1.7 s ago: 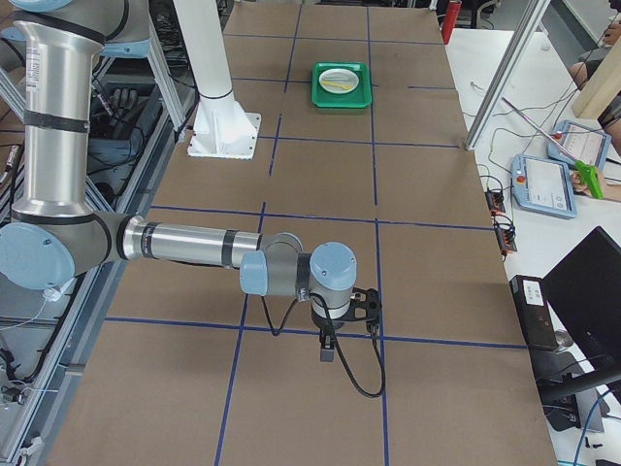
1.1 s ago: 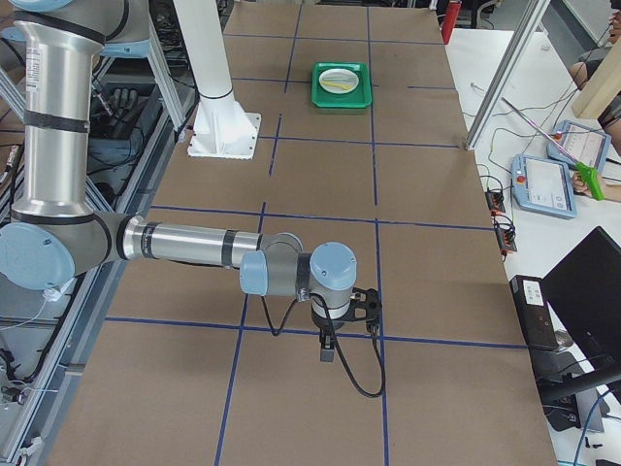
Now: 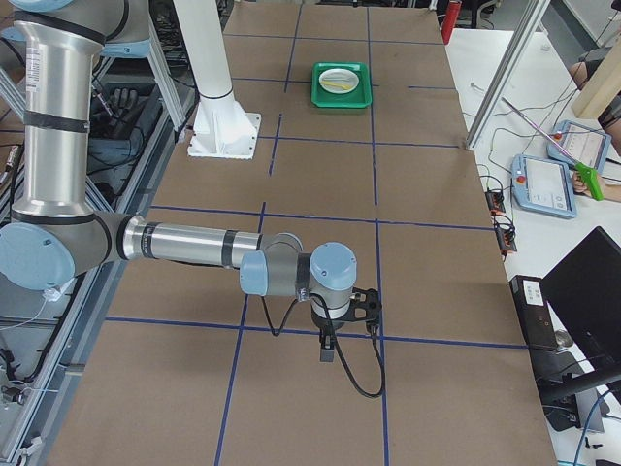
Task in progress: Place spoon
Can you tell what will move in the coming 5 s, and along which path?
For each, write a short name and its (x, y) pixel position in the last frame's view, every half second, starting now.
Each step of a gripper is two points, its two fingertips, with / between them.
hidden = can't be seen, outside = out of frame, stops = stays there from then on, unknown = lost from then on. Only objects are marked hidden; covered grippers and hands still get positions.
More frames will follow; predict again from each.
yellow plastic spoon: (338, 85) (338, 85) (338, 85) (338, 85) (338, 85) (338, 85) (338, 85) (338, 85) (338, 82) (338, 74) (338, 70)
robot's left gripper: (356, 18)/(354, 27) (354, 42)/(352, 52) (345, 69)/(343, 79) (341, 79)/(340, 88) (342, 83)/(341, 90) (342, 84)/(340, 91) (339, 86)/(337, 93) (336, 86)/(335, 93) (334, 88)/(334, 90) (333, 78)/(332, 80) (335, 73)/(335, 75)

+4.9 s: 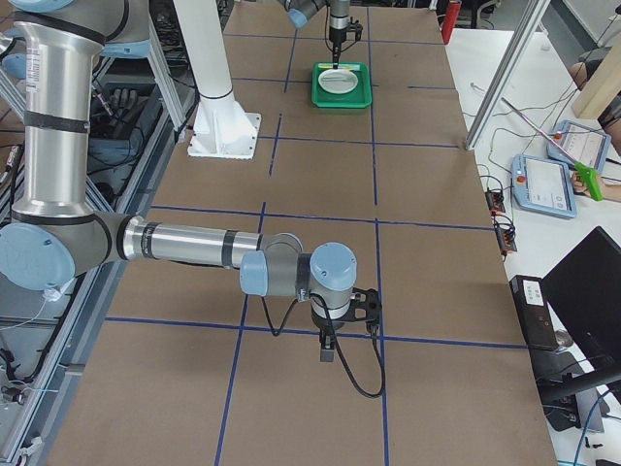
yellow plastic spoon: (338, 68) (339, 78) (340, 89) (340, 95) (340, 96) stops
robot's left gripper: (334, 72)/(334, 73) (338, 84)/(339, 86) (337, 97)/(337, 99) (336, 99)/(336, 101) (335, 100)/(335, 102) (334, 101)/(334, 103) (335, 95)/(335, 102) (343, 73)/(345, 81) (364, 41)/(363, 51) (369, 12)/(365, 23) outside/(352, 2)

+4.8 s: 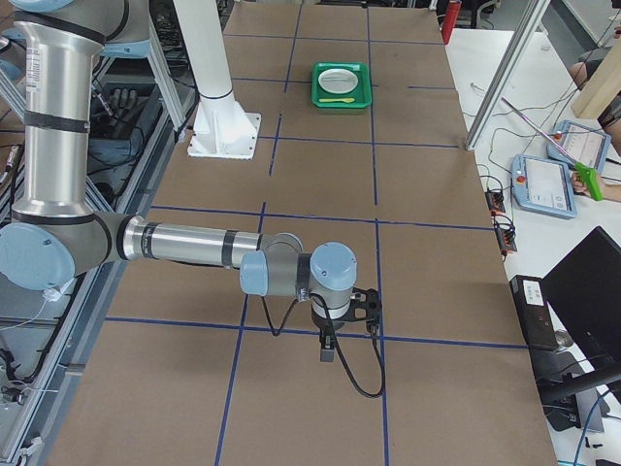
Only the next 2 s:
robot's left gripper: (364, 0)/(360, 10) outside outside/(344, 1) stops

